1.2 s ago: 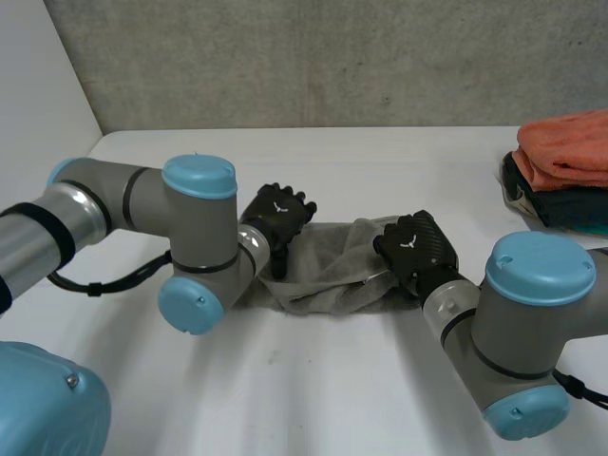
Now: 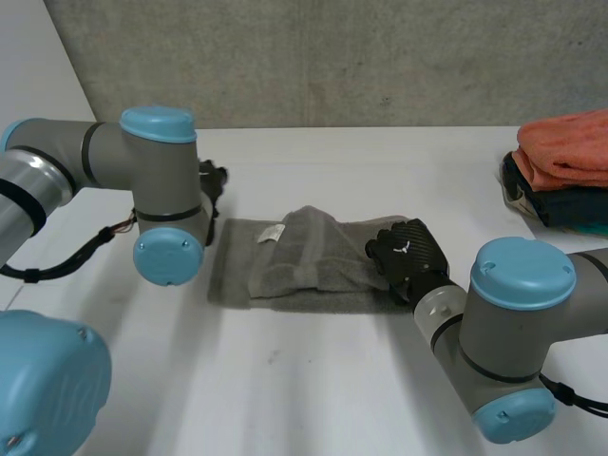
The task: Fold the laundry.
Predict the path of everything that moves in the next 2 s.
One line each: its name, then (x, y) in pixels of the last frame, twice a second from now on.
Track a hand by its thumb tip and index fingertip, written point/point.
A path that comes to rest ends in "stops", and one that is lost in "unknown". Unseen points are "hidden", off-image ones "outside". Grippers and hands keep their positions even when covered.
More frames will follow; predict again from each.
gray towel: (312, 263) (315, 263) (276, 253) (260, 261) (251, 274)
left robot hand: (208, 243)/(224, 177) (240, 246)/(262, 173) (171, 223)/(187, 146) (180, 238)/(196, 162) (214, 264)/(233, 190)
right robot hand: (392, 289)/(371, 256) (414, 276)/(405, 250) (269, 248)/(264, 226) (259, 253)/(247, 207) (293, 267)/(273, 190)

